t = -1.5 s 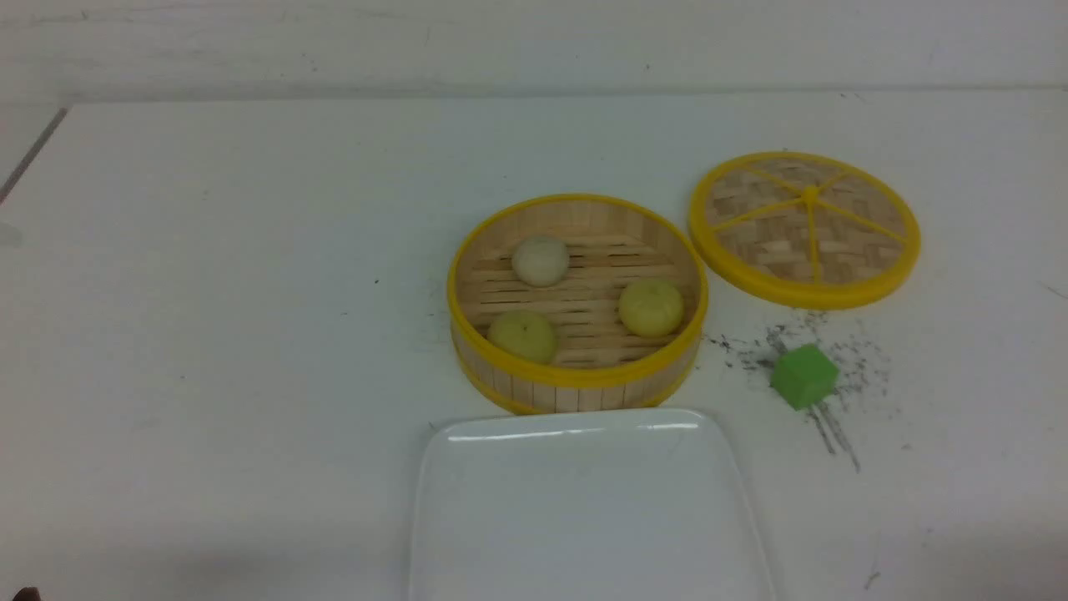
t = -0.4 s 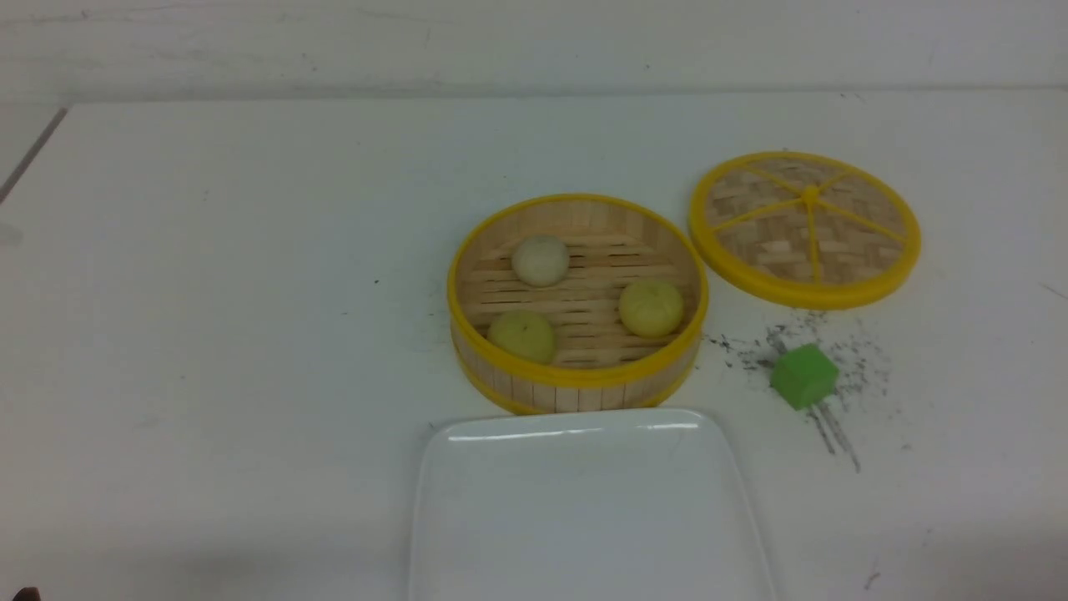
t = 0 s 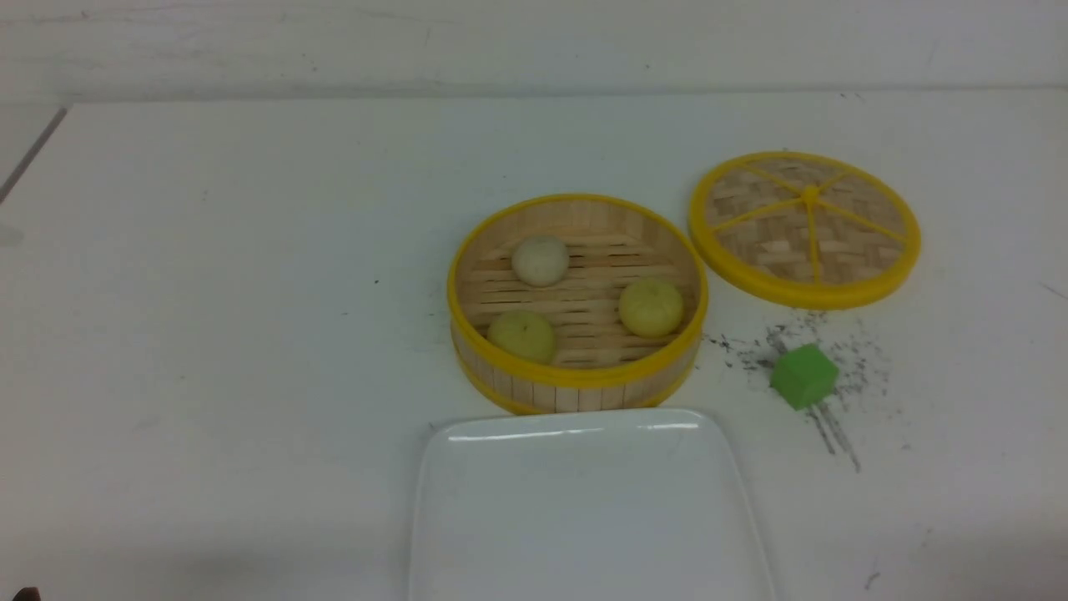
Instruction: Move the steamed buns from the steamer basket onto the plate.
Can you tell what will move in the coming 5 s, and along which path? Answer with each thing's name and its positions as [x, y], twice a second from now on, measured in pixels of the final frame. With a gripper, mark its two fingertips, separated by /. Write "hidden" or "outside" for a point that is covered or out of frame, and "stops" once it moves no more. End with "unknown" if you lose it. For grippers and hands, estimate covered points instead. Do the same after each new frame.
robot's left gripper: outside outside outside outside outside outside/[44, 582] [25, 580]/[50, 556] outside/[38, 500] outside outside outside
robot's right gripper: outside outside outside outside outside outside outside outside outside outside [881, 148]/[922, 123]

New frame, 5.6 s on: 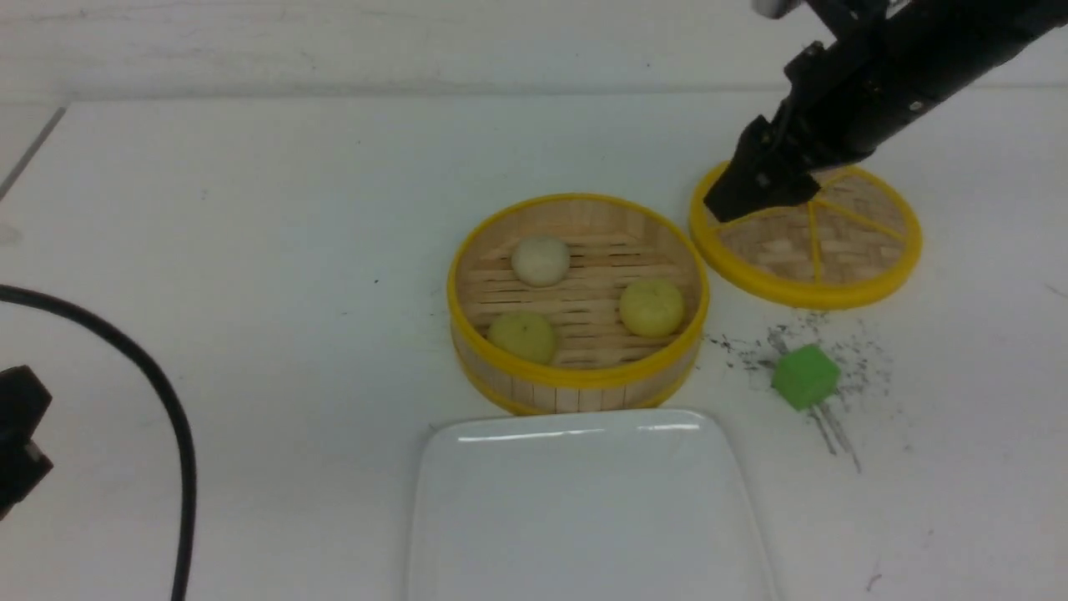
yellow steamed bun: [651, 307] [651, 307] [653, 298] [655, 283] [673, 343] [695, 421] [697, 457] [686, 464] [674, 471] stops
robot's right gripper: [713, 207]/[748, 179] [649, 290]/[677, 261] [638, 312]/[664, 279] [650, 289]/[651, 287] [708, 157]/[709, 156] [700, 358]/[701, 357] [682, 433]/[683, 431] [673, 458]/[674, 456] [657, 476]/[685, 426] [684, 279]/[726, 218] [1015, 105]/outside

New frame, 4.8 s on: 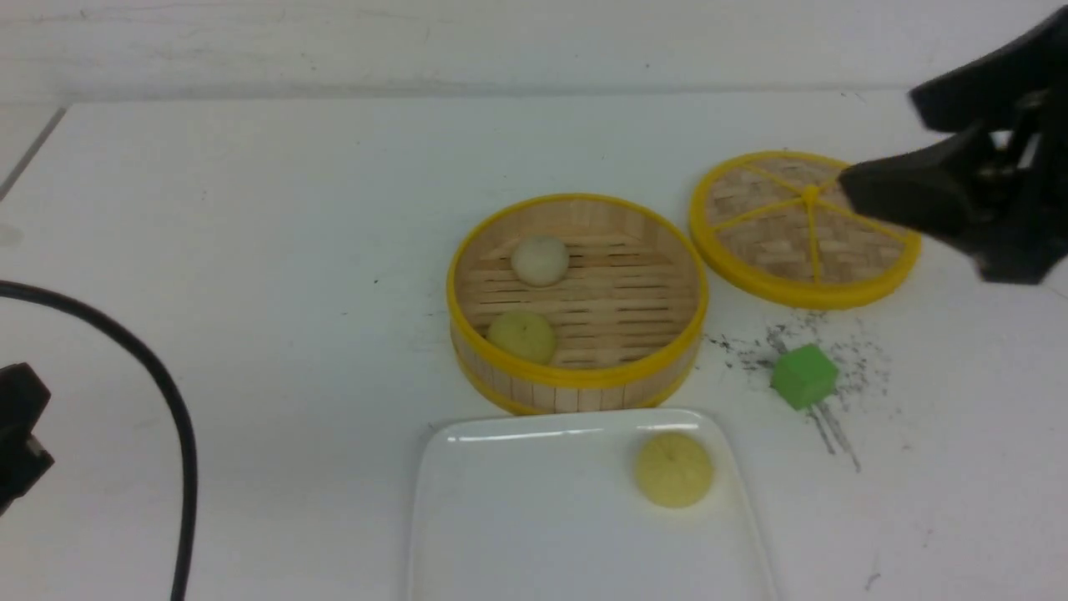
robot's left gripper: outside/[31, 379] outside/[41, 350] [74, 262]/[113, 248] [420, 135]/[457, 142] [469, 73]/[506, 73] [432, 217]/[463, 215] [429, 300]/[463, 309] [499, 280]/[537, 284] [500, 303]/[534, 311] [523, 319]/[556, 333] [526, 339]/[532, 341]
robot's right gripper: [841, 188]/[906, 116] outside outside outside outside outside outside stops

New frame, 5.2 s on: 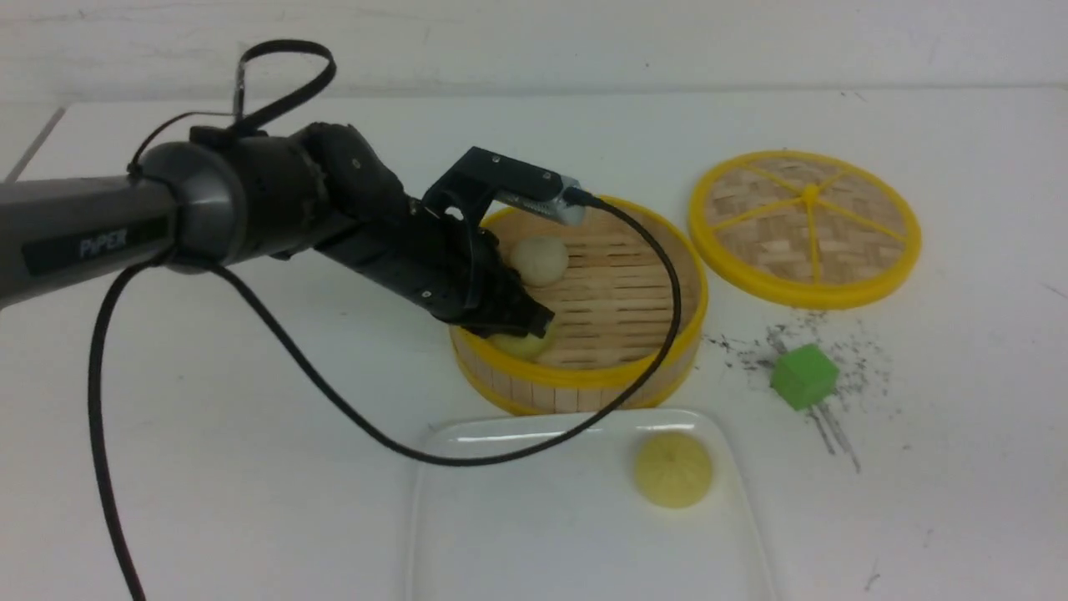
yellow steamed bun: [522, 334] [497, 246] [481, 369] [469, 485] [478, 484] [484, 502] stops
white steamed bun: [539, 260] [539, 260] [539, 260] [539, 260] [539, 260] [539, 260] [539, 260] [539, 260] [539, 260] [541, 260] [519, 165]
robot's left gripper: [526, 320]/[528, 320] [499, 215]/[501, 216] [443, 357]/[445, 358] [475, 466]/[477, 467] [462, 459]/[496, 477] [495, 191]/[545, 216] [480, 196]/[518, 203] [511, 243]/[548, 252] [517, 241]/[552, 248] [530, 254]/[557, 258] [539, 166]/[542, 167]

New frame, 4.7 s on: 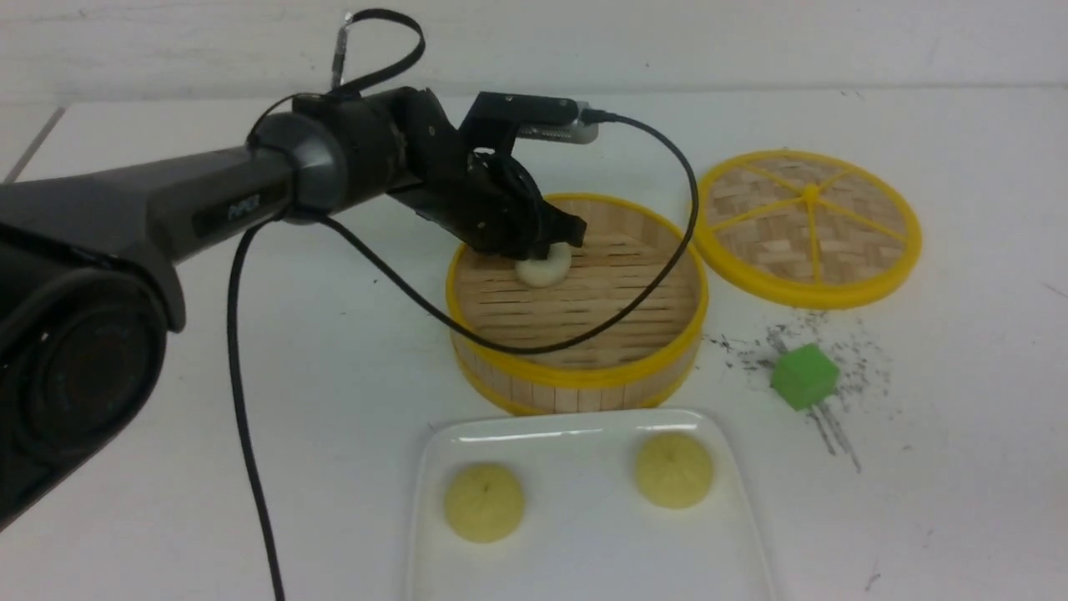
white steamed bun: [542, 260] [499, 81] [477, 361] [473, 584] [480, 570] [486, 581] hidden [469, 593] stops
robot's left gripper: [543, 247]/[546, 247] [514, 39]/[517, 39] [456, 323]/[459, 324] outside [483, 546]/[486, 547] [490, 569]/[493, 570] [481, 565]/[519, 580] [524, 412]/[575, 436] [354, 132]/[425, 191] outside/[75, 98] outside

